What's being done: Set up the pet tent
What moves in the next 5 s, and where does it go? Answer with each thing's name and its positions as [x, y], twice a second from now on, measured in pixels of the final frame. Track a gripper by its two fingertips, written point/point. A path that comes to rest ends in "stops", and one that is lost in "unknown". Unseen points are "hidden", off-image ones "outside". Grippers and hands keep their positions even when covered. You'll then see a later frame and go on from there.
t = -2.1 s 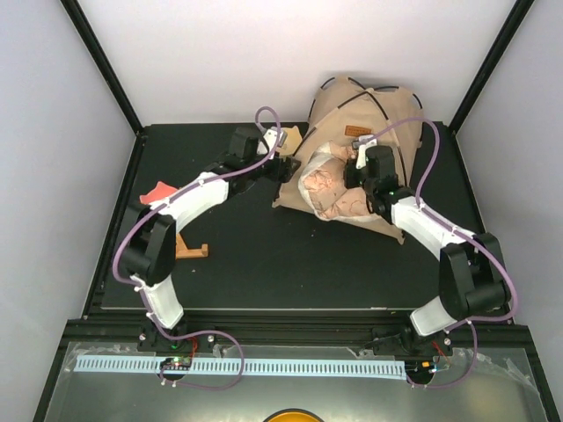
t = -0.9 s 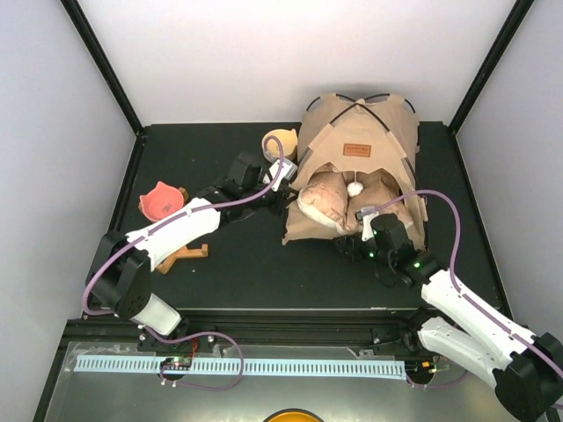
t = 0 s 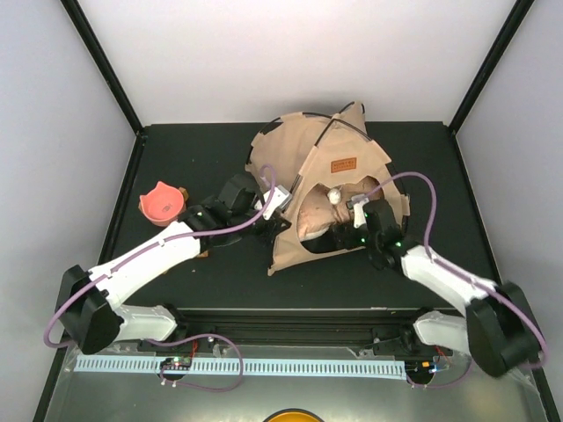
tan fabric pet tent: [325, 186] [320, 186] [313, 193] [322, 187] [368, 168] [397, 167] [403, 167] stops
peach patterned cushion: [338, 208] [329, 214] [318, 220] [324, 212] [358, 189] [376, 184] [383, 186] stops
robot's left gripper: [289, 225]/[289, 225] [281, 224]/[282, 224] [229, 217]/[251, 225] [212, 200]/[239, 210] [192, 195]/[224, 199] [208, 195]/[240, 200] [244, 170]/[268, 159] [279, 139]/[279, 139] [267, 150]/[267, 150] [256, 157]/[256, 157] [259, 144]/[271, 131]
robot's right gripper: [329, 229]/[353, 222] [330, 215]/[351, 200] [329, 155]/[350, 142] [338, 153]/[339, 152] [424, 111]/[433, 109] [367, 124]/[405, 111] [322, 208]/[350, 198] [326, 213]/[352, 201] stops

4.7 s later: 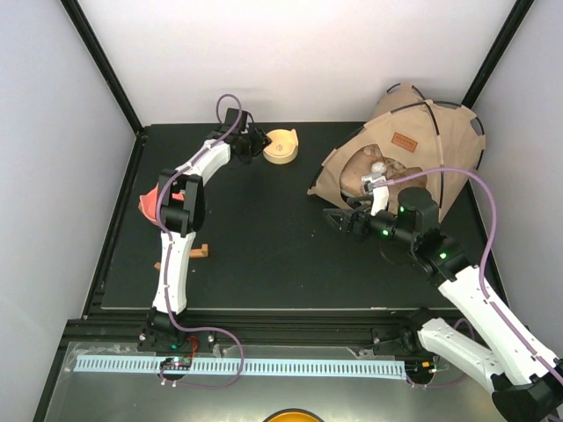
yellow pet bowl: [280, 146] [280, 146] [280, 146] [280, 146] [277, 150] [261, 167] [230, 199] [199, 225] [183, 237] [182, 241] [181, 244]
robot's left gripper: [257, 155]/[270, 142] [259, 145]/[269, 135] [256, 158]/[268, 151] [253, 161]/[268, 154] [261, 158]/[264, 156] [239, 178]/[240, 178] [212, 204]/[213, 204] [168, 240]/[169, 239] [165, 255]/[166, 255] [150, 261]/[167, 234] [154, 234]/[178, 214]
robot's right gripper: [324, 213]/[347, 201] [325, 213]/[348, 201] [324, 214]/[346, 202] [324, 215]/[345, 203] [327, 216]/[347, 204] [327, 217]/[347, 205] [324, 225]/[345, 215] [322, 230]/[341, 219] [323, 230]/[342, 218] [329, 224]/[354, 213] [399, 142]/[442, 149]

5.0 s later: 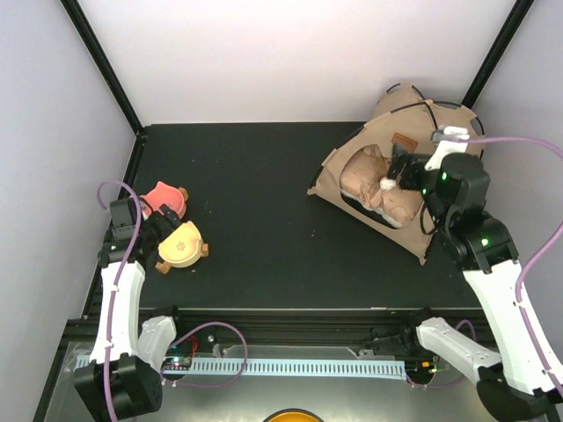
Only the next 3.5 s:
tan fabric pet tent: [403, 167] [403, 167] [308, 170] [276, 170] stops
peach patterned cushion: [383, 186] [383, 186] [291, 194] [282, 196] [275, 200] stops
robot's left gripper: [152, 235]/[175, 214] [200, 211]/[221, 207] [203, 209]/[224, 208] [201, 203]/[223, 204] [180, 183]/[208, 179] [139, 199]/[173, 190] [155, 212]/[187, 205] [167, 198]/[199, 197]
robot's right gripper: [394, 145]/[437, 150] [419, 115]/[449, 125] [300, 131]/[302, 130] [293, 117]/[294, 116] [309, 125]/[339, 109] [359, 182]/[395, 172] [378, 196]/[411, 191] [387, 192]/[420, 191]

